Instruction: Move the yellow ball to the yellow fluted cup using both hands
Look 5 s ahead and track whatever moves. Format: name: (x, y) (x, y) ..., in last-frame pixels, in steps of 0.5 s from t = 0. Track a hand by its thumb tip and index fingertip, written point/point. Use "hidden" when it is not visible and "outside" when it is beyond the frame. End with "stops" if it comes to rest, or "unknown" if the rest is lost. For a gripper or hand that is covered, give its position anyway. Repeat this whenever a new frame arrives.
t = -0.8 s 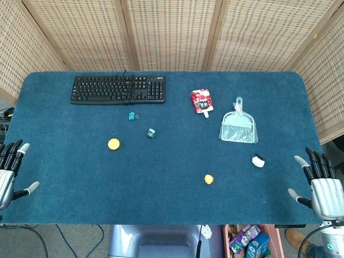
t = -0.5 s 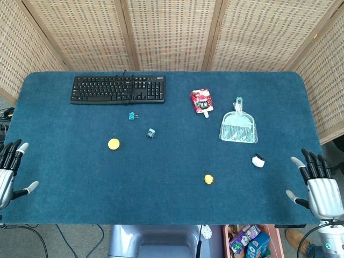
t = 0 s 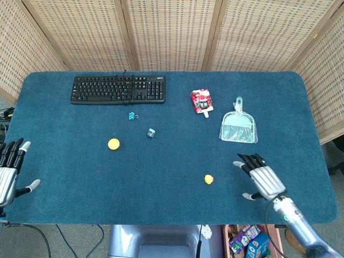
yellow ball: (209, 179) (209, 179) (209, 179) (206, 176) (188, 169) (163, 166) (154, 169) stops
left robot hand: (39, 181)/(29, 142) (41, 178)/(33, 140) (39, 177)/(30, 139) (39, 177)/(30, 139) (40, 177)/(30, 138) (39, 176)/(28, 137) (37, 175)/(26, 135) (44, 173)/(38, 133) (73, 169)/(83, 133) (110, 170)/(126, 148) (136, 171)/(153, 158)
right robot hand: (244, 195)/(234, 163) (218, 188)/(209, 169) (212, 186)/(205, 172) (208, 182)/(202, 169) (191, 175)/(184, 163) (166, 171)/(159, 161) (159, 174)/(149, 160) (197, 166)/(186, 142) (260, 170)/(257, 138) (276, 173)/(278, 140) (285, 174)/(290, 141)

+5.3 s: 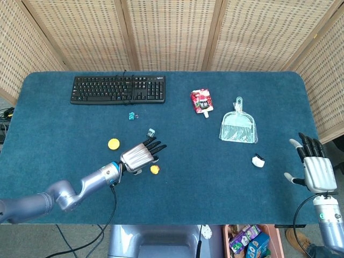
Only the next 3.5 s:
yellow ball: (155, 169) (155, 169) (154, 168) (142, 156) (121, 141) (112, 142) stops
left robot hand: (140, 171)/(156, 161) (147, 174)/(162, 164) (150, 172)/(162, 164) (138, 161)/(148, 152) (118, 147)/(125, 137) (109, 147)/(115, 137) (109, 148)/(114, 137) (110, 148)/(120, 131)

